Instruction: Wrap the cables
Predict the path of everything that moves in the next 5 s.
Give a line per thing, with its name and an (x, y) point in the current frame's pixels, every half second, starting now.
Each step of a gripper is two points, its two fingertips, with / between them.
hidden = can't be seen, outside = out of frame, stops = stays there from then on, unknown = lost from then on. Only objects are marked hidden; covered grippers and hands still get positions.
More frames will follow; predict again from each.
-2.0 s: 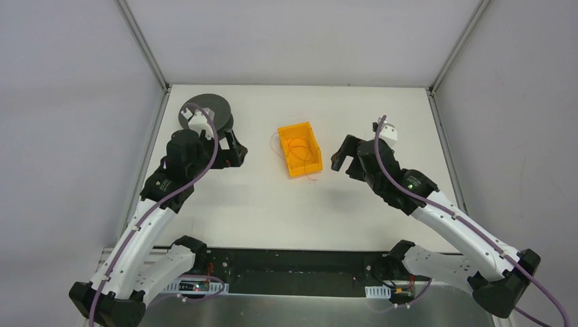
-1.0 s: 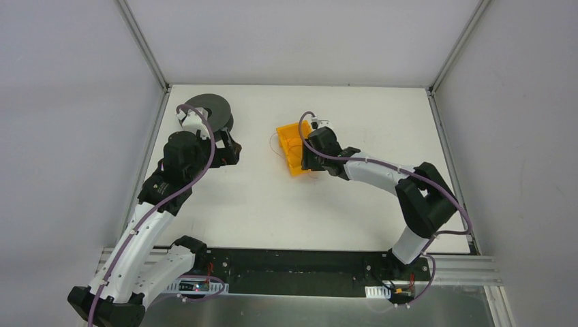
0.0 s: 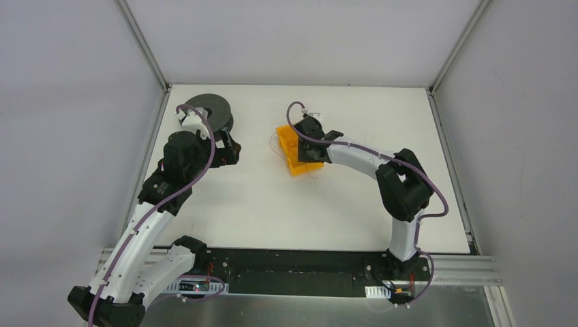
thin red cable: (294, 152) (294, 150) (334, 125) (375, 115) (424, 138) (409, 159) (400, 171) (397, 176) (397, 176) (396, 176) (385, 179)
robot's left gripper: (213, 146)/(239, 145) (213, 146)/(239, 145) (215, 147)/(241, 146) (217, 147)/(243, 147) (218, 147)/(244, 148) (223, 149)/(248, 150) (264, 158)/(283, 164) (306, 159)/(322, 176) (313, 156)/(321, 164) (321, 161)/(322, 161) (308, 166)/(309, 166)
robot's right gripper: (303, 157)/(310, 157) (310, 140)/(310, 140) (428, 57)/(428, 57) (491, 8)/(491, 8) outside (391, 125)/(391, 125) (339, 151)/(339, 151) (328, 151)/(328, 151) (329, 156)/(329, 156) (334, 154)/(335, 162) (330, 163)/(339, 164)

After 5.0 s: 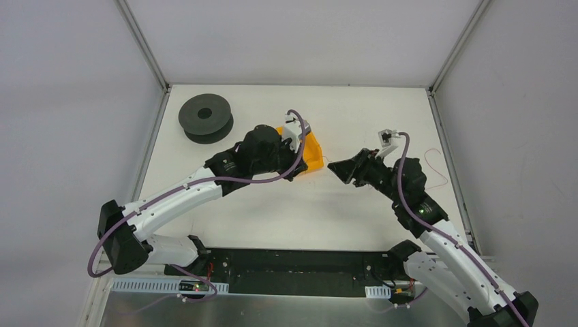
thin red cable: (384, 179) (380, 180) (376, 182) (372, 183) (369, 185) (365, 189) (355, 185) (352, 186) (355, 186) (363, 185) (366, 186)
robot's left gripper: (308, 166)/(308, 167) (297, 166)/(297, 167) (295, 168)/(295, 169) (290, 172)/(290, 172) (290, 171)/(290, 172) (281, 169)/(282, 170) (281, 174)/(283, 175) (257, 153)/(272, 160) (221, 124)/(238, 137) (222, 110)/(233, 123) (212, 116)/(219, 124)
robot's right gripper: (329, 164)/(338, 164) (318, 173)/(326, 161) (309, 166)/(315, 153) (314, 158)/(319, 143) (312, 167)/(314, 155) (318, 156)/(318, 156) (314, 161)/(314, 161) (323, 160)/(323, 160) (332, 163)/(332, 163) (338, 165)/(338, 165) (342, 167)/(342, 167)

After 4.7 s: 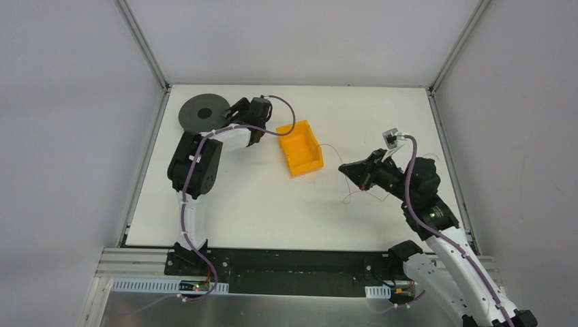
thin red cable: (366, 185) (367, 187) (367, 187) (367, 185) (368, 183) (368, 182) (366, 183) (363, 182) (350, 168) (341, 176) (340, 180)
dark grey spool: (206, 118) (204, 117) (214, 124) (232, 151) (255, 191) (263, 199) (269, 200) (272, 198) stops
robot's left gripper: (221, 112)/(230, 124) (212, 117)/(214, 121) (213, 111)/(213, 112) (220, 147)/(221, 148) (246, 184)/(246, 184) (253, 185)/(254, 186) (261, 184)/(263, 187) (255, 170)/(262, 176) (237, 172)/(247, 176) (228, 168)/(244, 173) (234, 178)/(252, 187)
robot's right gripper: (340, 166)/(340, 166) (342, 168)/(342, 168) (341, 170)/(341, 170) (343, 170)/(343, 170) (345, 163)/(345, 163) (346, 161)/(346, 161) (344, 163)/(344, 163) (325, 165)/(325, 165) (307, 147)/(307, 147) (284, 163)/(284, 163) (280, 171)/(280, 171)

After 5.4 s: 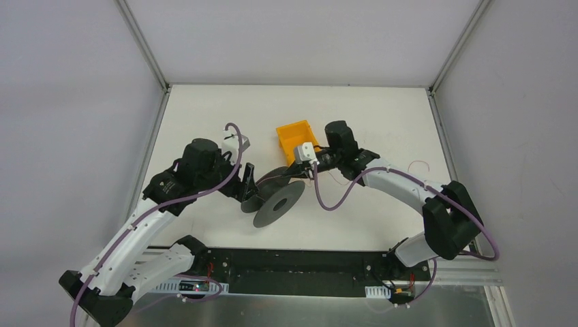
thin red cable: (340, 182) (340, 182) (340, 182) (340, 182) (340, 182) (335, 179) (330, 179) (324, 184) (319, 186) (311, 188) (297, 191)
dark grey spool: (273, 197) (273, 197) (273, 197) (272, 197) (275, 200) (263, 195) (255, 191) (254, 189) (253, 182) (251, 175) (248, 164)
robot's left gripper: (242, 179)/(258, 189) (248, 182)/(260, 190) (251, 181)/(261, 187) (256, 186)/(260, 189) (260, 191)/(260, 192) (248, 186)/(249, 187) (240, 184)/(241, 185) (237, 183)/(238, 183) (235, 178)/(236, 178) (232, 174)/(232, 174) (226, 168)/(226, 168)
robot's right gripper: (281, 176)/(281, 176) (282, 178)/(282, 178) (282, 179)/(282, 179) (283, 181)/(283, 181) (284, 179)/(284, 178) (294, 180)/(292, 163) (296, 167)/(299, 156) (295, 190)/(299, 178) (284, 199)/(287, 185) (276, 199)/(277, 192) (269, 204)/(270, 198)

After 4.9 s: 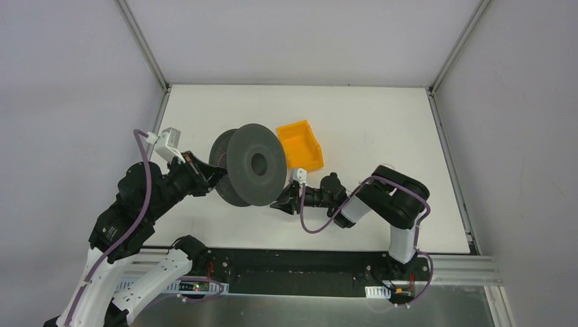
thin red cable: (298, 191) (290, 194) (276, 206) (281, 197) (286, 182) (291, 176) (288, 178) stops
dark grey spool: (248, 165) (243, 157) (241, 149) (248, 169) (253, 176) (259, 184) (260, 187) (261, 189) (264, 187) (266, 170) (262, 146)
robot's left gripper: (227, 168)/(227, 168) (220, 161)/(220, 161) (226, 149)/(227, 149) (236, 162)/(237, 162) (244, 167)/(245, 167) (250, 176)/(251, 177) (251, 181)/(251, 182) (250, 178)/(251, 178) (253, 174)/(253, 174) (247, 152)/(248, 152) (242, 141)/(242, 141)
robot's right gripper: (269, 204)/(270, 198) (266, 207)/(266, 207) (252, 218)/(252, 218) (254, 193)/(254, 193) (266, 168)/(266, 168) (286, 165)/(287, 164) (291, 188)/(294, 183) (297, 205)/(301, 199) (305, 207)/(307, 205) (305, 207)/(305, 207) (291, 222)/(292, 221)

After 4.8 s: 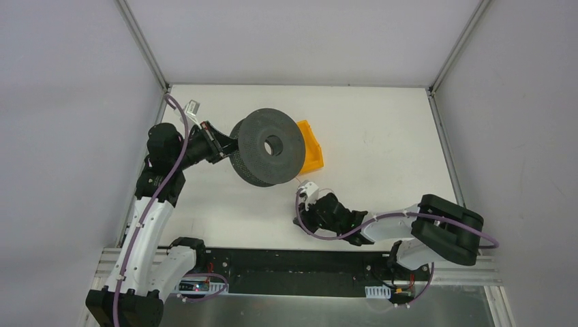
thin red cable: (289, 179) (282, 179) (257, 184) (249, 188) (247, 184) (257, 181) (265, 181) (270, 185) (270, 175) (270, 169) (264, 169)
dark grey spool: (266, 148) (251, 141) (229, 153) (232, 169) (240, 185) (243, 194) (250, 191) (257, 186) (257, 166) (258, 155) (249, 147)
robot's left gripper: (245, 142)/(245, 142) (229, 141)/(230, 140) (211, 151)/(211, 151) (218, 165)/(218, 165) (230, 174)/(230, 174) (235, 181)/(235, 181) (239, 176)/(240, 176) (242, 172)/(242, 172) (237, 156)/(238, 156) (237, 150)/(237, 150) (227, 146)/(227, 146)
robot's right gripper: (293, 221)/(294, 220) (288, 229)/(288, 229) (269, 223)/(269, 223) (249, 194)/(249, 194) (247, 170)/(247, 170) (265, 157)/(265, 157) (287, 172)/(288, 171) (293, 185)/(294, 183) (294, 189)/(296, 187) (284, 192)/(285, 191) (273, 207)/(273, 207)

